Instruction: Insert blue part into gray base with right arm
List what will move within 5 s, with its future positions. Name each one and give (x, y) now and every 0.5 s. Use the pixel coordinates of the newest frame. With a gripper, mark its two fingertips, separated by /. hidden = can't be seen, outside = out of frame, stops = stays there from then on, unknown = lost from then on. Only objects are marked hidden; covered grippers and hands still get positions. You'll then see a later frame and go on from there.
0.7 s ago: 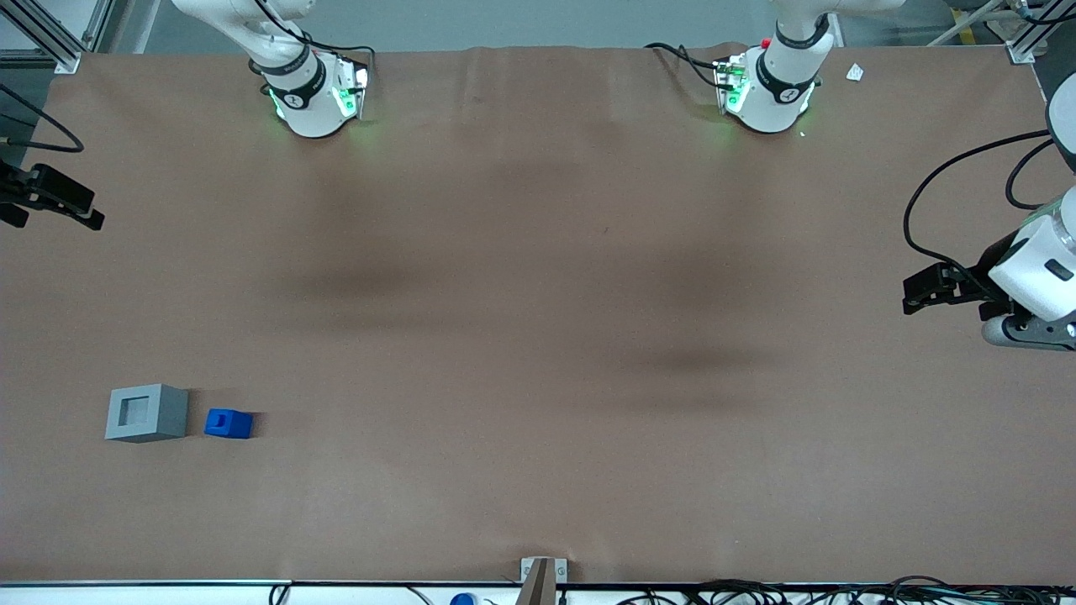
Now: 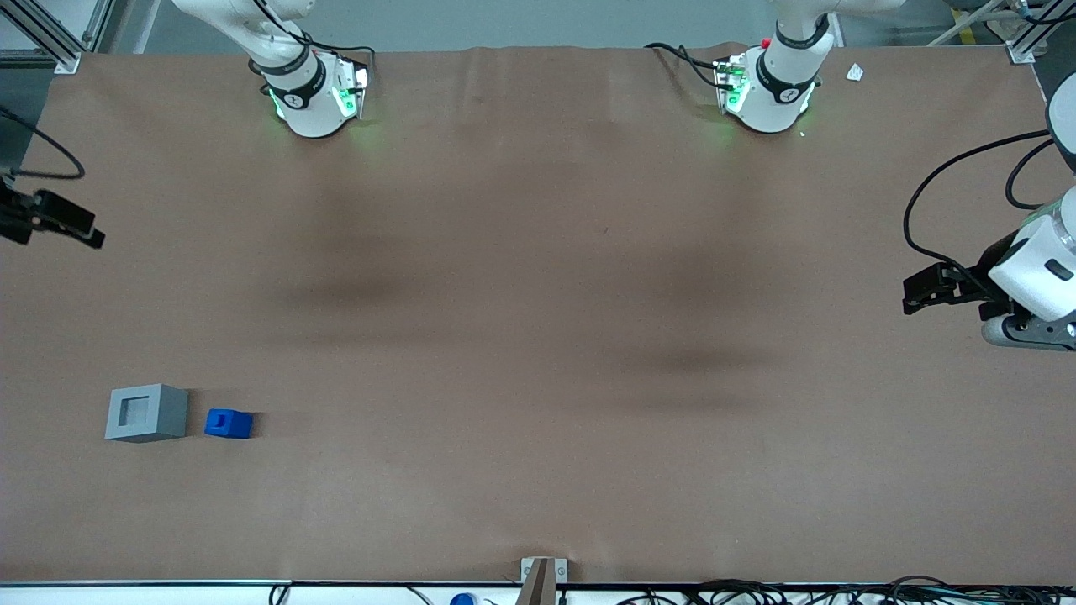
small blue block: (229, 423) (229, 423) (229, 423) (229, 423) (229, 423) (230, 423) (191, 411) (139, 405) (120, 409) stops
gripper: (35, 239)/(101, 242) (97, 337)/(153, 342) (157, 385)/(204, 391) (192, 409)/(237, 413) (202, 421)/(244, 425) (213, 425)/(236, 427) (189, 409)/(214, 409) (112, 406)/(140, 401) (94, 415)/(122, 410) stops

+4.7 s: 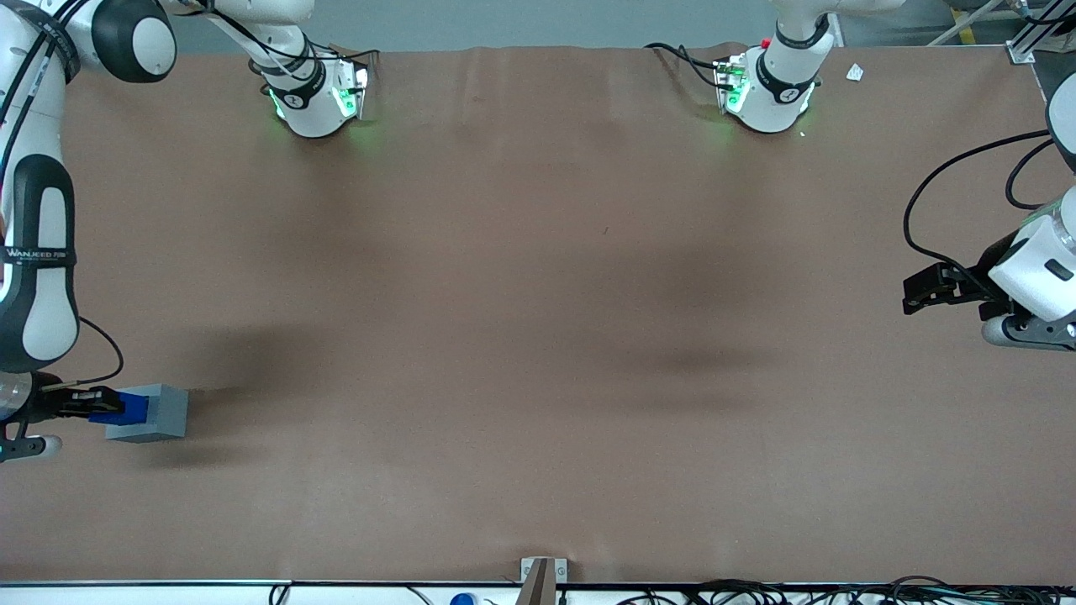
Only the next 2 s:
gripper: (95, 413)/(122, 409) (100, 412)/(127, 408) (102, 413)/(132, 409) (91, 411)/(141, 405) (67, 340)/(123, 341)

